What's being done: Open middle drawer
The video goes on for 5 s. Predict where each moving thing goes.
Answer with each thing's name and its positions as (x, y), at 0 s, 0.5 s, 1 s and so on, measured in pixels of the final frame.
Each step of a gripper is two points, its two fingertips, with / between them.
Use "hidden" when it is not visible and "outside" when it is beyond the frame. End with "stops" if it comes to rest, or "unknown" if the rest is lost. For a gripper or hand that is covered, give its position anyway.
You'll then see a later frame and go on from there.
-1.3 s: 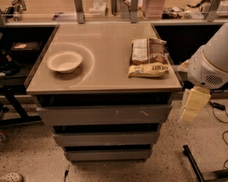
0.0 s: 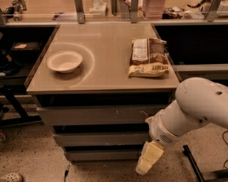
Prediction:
robot gripper: (146, 121)/(140, 172) (142, 125)/(134, 172) (138, 130)/(128, 172) (135, 133)/(124, 172) (134, 135)/(123, 171) (132, 134)/(121, 170) (131, 132)/(119, 165) (130, 130)/(119, 162) (130, 129)/(119, 159) (129, 132)/(118, 163) (129, 134)/(118, 166)

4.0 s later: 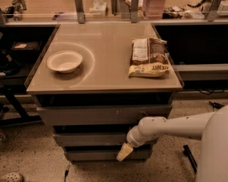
grey drawer: (106, 137) (106, 139) (106, 140) (106, 142) (106, 145) (107, 148) (107, 150) (107, 151) (107, 152) (107, 153) (107, 156)
robot gripper: (130, 129)/(119, 159) (129, 132)/(118, 163) (129, 134)/(118, 166) (129, 138)/(118, 171) (130, 144)/(119, 177) (131, 148)/(121, 181) (131, 150)/(121, 181) (131, 152)/(122, 181) (133, 156)/(125, 181) (136, 162)/(129, 181) (140, 169)/(133, 181)

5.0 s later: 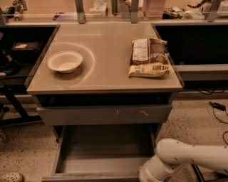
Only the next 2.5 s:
grey drawer: (107, 156) (107, 158) (107, 160) stops

